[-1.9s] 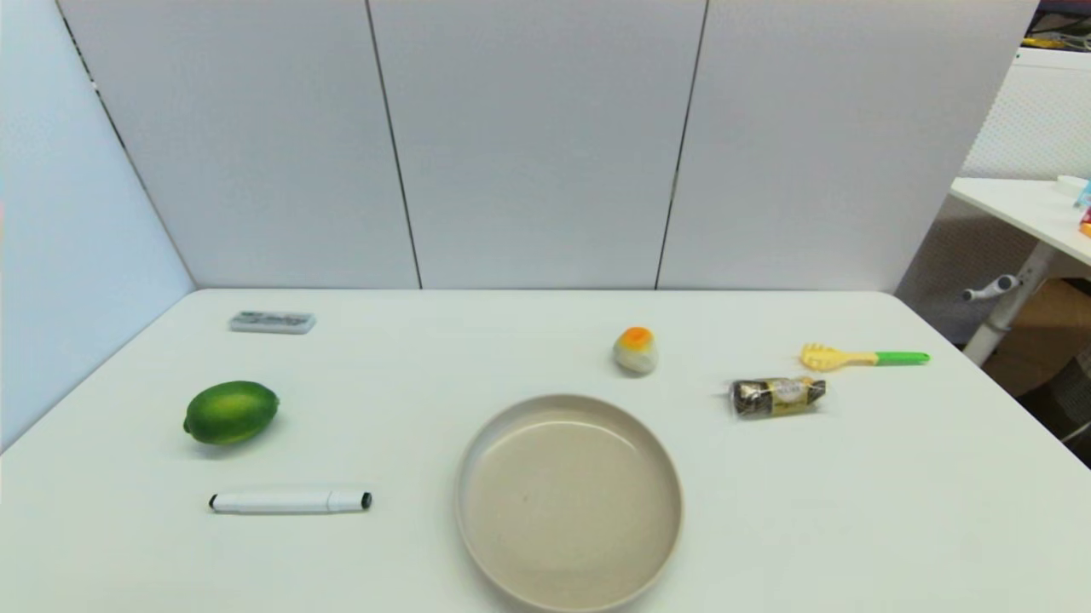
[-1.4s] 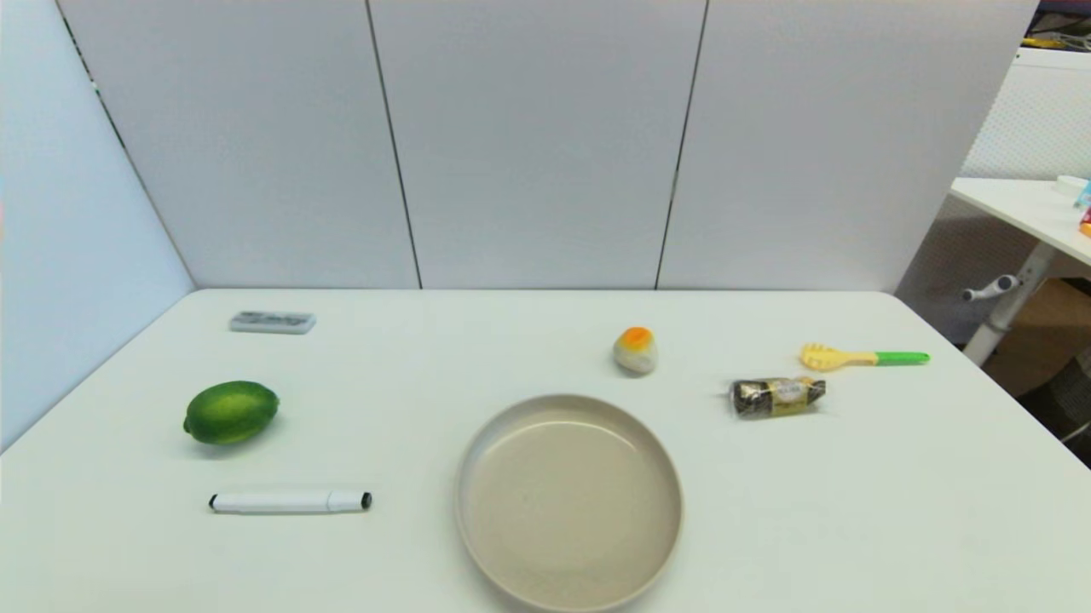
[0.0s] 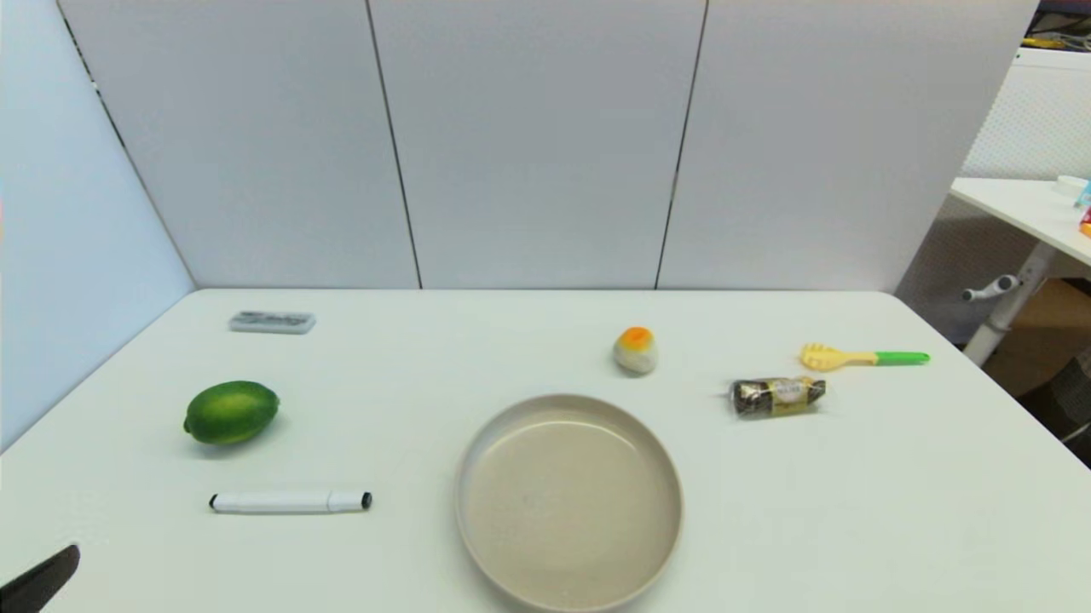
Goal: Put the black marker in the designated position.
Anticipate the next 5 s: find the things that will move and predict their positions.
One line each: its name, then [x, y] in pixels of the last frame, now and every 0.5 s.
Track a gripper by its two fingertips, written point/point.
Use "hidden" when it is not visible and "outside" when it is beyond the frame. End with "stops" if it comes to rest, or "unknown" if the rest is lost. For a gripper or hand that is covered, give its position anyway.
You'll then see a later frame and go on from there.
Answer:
white marker with black ends: [290, 502] [290, 502] [290, 502] [290, 502] [290, 502] [290, 502] [290, 502] [290, 502] [291, 501] [299, 470] [392, 362]
robot's left gripper: outside/[81, 537] [172, 369]/[238, 438] [292, 402]/[289, 494] [296, 454]/[264, 557] [311, 453]/[282, 545] [308, 452]/[279, 542] [307, 456]/[277, 545] [309, 458]/[279, 547] [304, 479]/[287, 526] [301, 482]/[298, 491] [372, 321]/[370, 330]

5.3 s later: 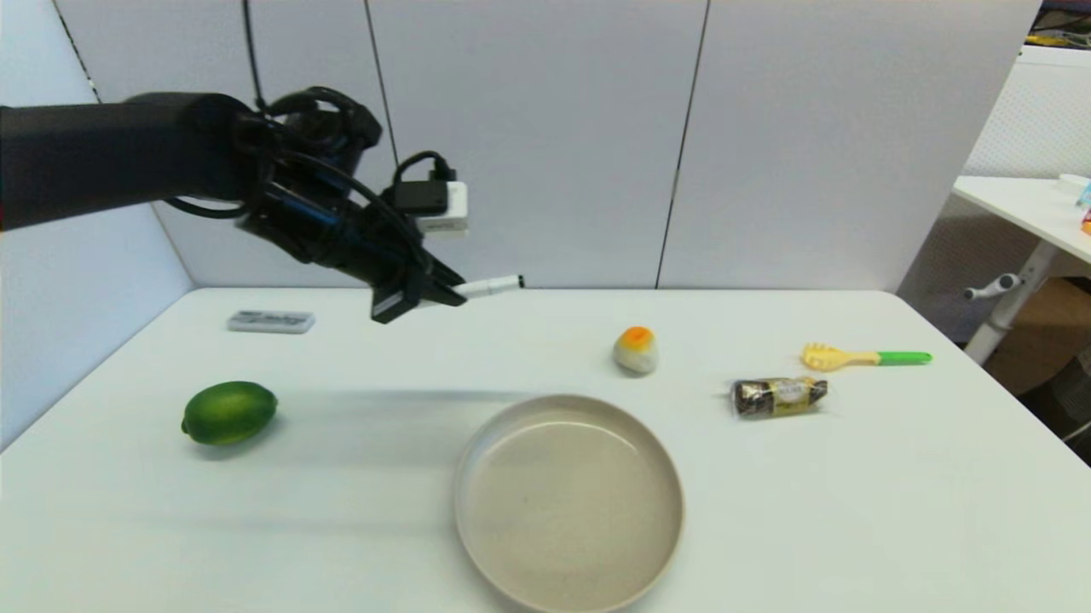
white marker with black ends: [464, 291] [565, 335] [567, 366] stops
robot's left gripper: [461, 291]/[461, 299] [559, 335]/[560, 342] [565, 364]/[566, 371] [559, 347]/[563, 385] [492, 269]/[499, 328] [306, 276]/[334, 370] [61, 455]/[164, 555] outside/[111, 600] outside outside outside

